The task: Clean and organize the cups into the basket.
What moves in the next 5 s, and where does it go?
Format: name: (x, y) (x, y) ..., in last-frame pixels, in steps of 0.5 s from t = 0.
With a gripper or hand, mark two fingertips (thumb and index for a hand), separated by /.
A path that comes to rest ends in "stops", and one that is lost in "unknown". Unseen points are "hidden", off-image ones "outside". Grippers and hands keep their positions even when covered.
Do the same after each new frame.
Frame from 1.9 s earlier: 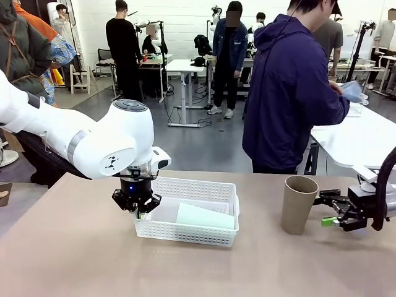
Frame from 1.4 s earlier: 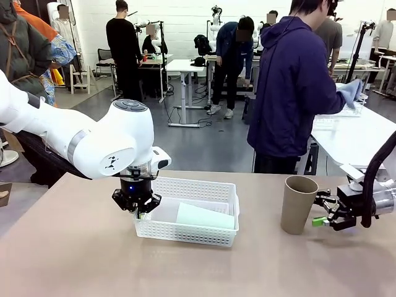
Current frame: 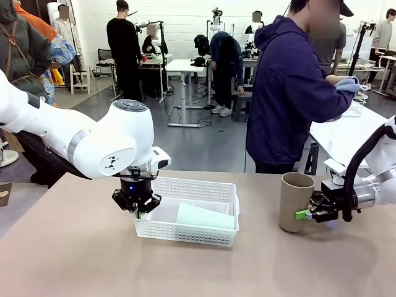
brown cup: (295, 202) (334, 161) (350, 146) (338, 147) (261, 145) (218, 162) (211, 176) (209, 182) (208, 188) (206, 193) (203, 198)
light blue cloth: (345, 92) (337, 97) (335, 93) (340, 92) (338, 100) (335, 112) (335, 113) (328, 113) (324, 113) hidden (330, 121)
hand on the left: (346, 77)/(353, 80) (331, 75)/(336, 78) outside outside outside outside outside outside outside outside outside
robot's right gripper: (284, 201)/(294, 214) (316, 160)/(333, 173) (330, 147)/(348, 159) (320, 148)/(337, 160) (239, 138)/(241, 143) (218, 170)/(217, 174) (215, 181)/(214, 186) (211, 188)/(212, 196) (209, 188)/(212, 198) (207, 192)/(211, 204) (208, 188)/(213, 201)

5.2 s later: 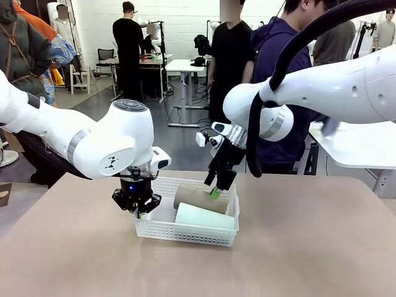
brown cup: hidden hidden (348, 104) (348, 89) (348, 90) (339, 119) (328, 155) (313, 212) stops
light blue cloth: (330, 121) hidden (350, 106) (343, 105) (349, 131) (350, 134) stops
hand on the left: outside outside (353, 85)/(363, 87) (340, 86)/(347, 83) (339, 89)/(346, 78) (349, 104)/(361, 96) (355, 117)/(371, 113) (347, 123)/(364, 121) (347, 123)/(364, 122) outside (312, 130)/(319, 131)
hand on the right: outside outside (354, 102)/(358, 105) (351, 100)/(358, 105) (360, 128)/(364, 136) (338, 136)/(347, 145) (317, 153)/(326, 167) (300, 200)/(297, 227) (304, 191)/(295, 213) (336, 142)/(336, 152) (360, 121)/(364, 126)
robot's right gripper: (206, 184)/(212, 196) (258, 162)/(283, 179) (330, 169)/(353, 190) (351, 192)/(369, 213) (359, 192)/(377, 213) (359, 192)/(377, 213) (359, 192)/(377, 213) (359, 192)/(377, 213) (357, 195)/(375, 216) (338, 203)/(354, 223) (320, 206)/(335, 227)

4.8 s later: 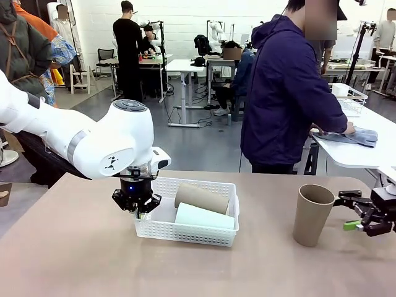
brown cup: (312, 215) (312, 215) (312, 215) (315, 214) (331, 196) (362, 147) (323, 138) (284, 129) (253, 132) (235, 153) (216, 174)
light blue cloth: (350, 135) (354, 134) (381, 90) (352, 137) (350, 136) (347, 138) (351, 139) (355, 140) (358, 141) stops
hand on the left: (312, 130)/(319, 131) outside (359, 60)/(362, 57) (321, 111)/(324, 111) outside outside outside outside outside outside (332, 124)/(337, 121)
hand on the right: (351, 125)/(356, 131) (372, 115)/(376, 119) (391, 74)/(395, 75) (359, 134)/(362, 140) (387, 142)/(389, 149) outside outside outside (386, 135)/(391, 140) (375, 141)/(382, 147) (365, 147)/(372, 155)
robot's right gripper: (328, 204)/(343, 224) (309, 210)/(324, 230) (295, 216)/(308, 233) (296, 223)/(301, 228) (305, 204)/(320, 220) (344, 151)/(364, 168) (344, 151)/(364, 168) (303, 139)/(316, 152) (239, 151)/(241, 159) (221, 179)/(222, 189) (215, 183)/(216, 192)

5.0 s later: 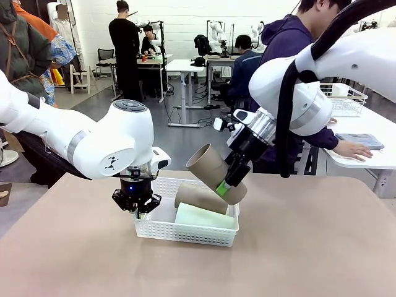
brown cup: (216, 174) (207, 182) (207, 189) (210, 200) (210, 200) (210, 203) (210, 206) stops
robot's right gripper: (215, 183)/(216, 192) (207, 189)/(209, 199) (207, 193)/(211, 204) (207, 192)/(211, 203) (208, 192)/(213, 202) (209, 183)/(214, 193) (208, 179)/(214, 190) (240, 139)/(258, 151) (339, 142)/(358, 164) (365, 165)/(380, 186) (366, 164)/(381, 186)

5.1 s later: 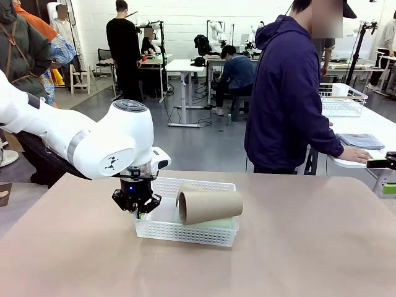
white plastic basket: (187, 212) (187, 212) (187, 212) (187, 212) (187, 212) (187, 212) (173, 205) (140, 199) (112, 199) (103, 200) (93, 201)
mint green cup: (204, 219) (204, 219) (204, 219) (204, 219) (204, 219) (204, 219) (192, 213) (158, 205) (131, 205) (119, 206) (107, 207)
brown cup: (201, 200) (201, 200) (201, 200) (201, 200) (201, 200) (201, 200) (191, 195) (160, 188) (135, 187) (126, 188) (118, 188)
brown cup: (210, 207) (210, 207) (210, 207) (210, 207) (210, 207) (210, 207) (195, 202) (158, 195) (131, 196) (118, 197) (105, 198)
robot's left gripper: (139, 219)/(137, 219) (139, 219)/(137, 219) (139, 219)/(137, 219) (139, 219)/(137, 219) (139, 219)/(137, 219) (139, 219)/(137, 219) (127, 215)/(125, 215) (97, 212)/(96, 212) (67, 211)/(65, 211) (41, 206)/(39, 205) (40, 204)/(28, 202)
robot's right gripper: (367, 164)/(381, 186) (367, 164)/(381, 186) (383, 175)/outside outside outside stops

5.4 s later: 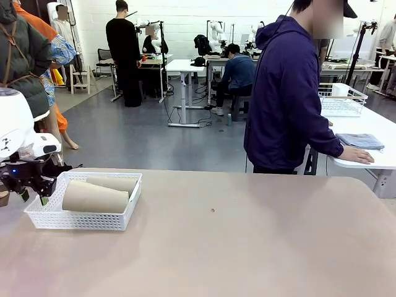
robot's left gripper: (47, 202)/(19, 198) (47, 200)/(18, 196) (44, 198)/(13, 194) (19, 179)/outside (12, 173)/outside (12, 174)/outside outside outside outside outside outside

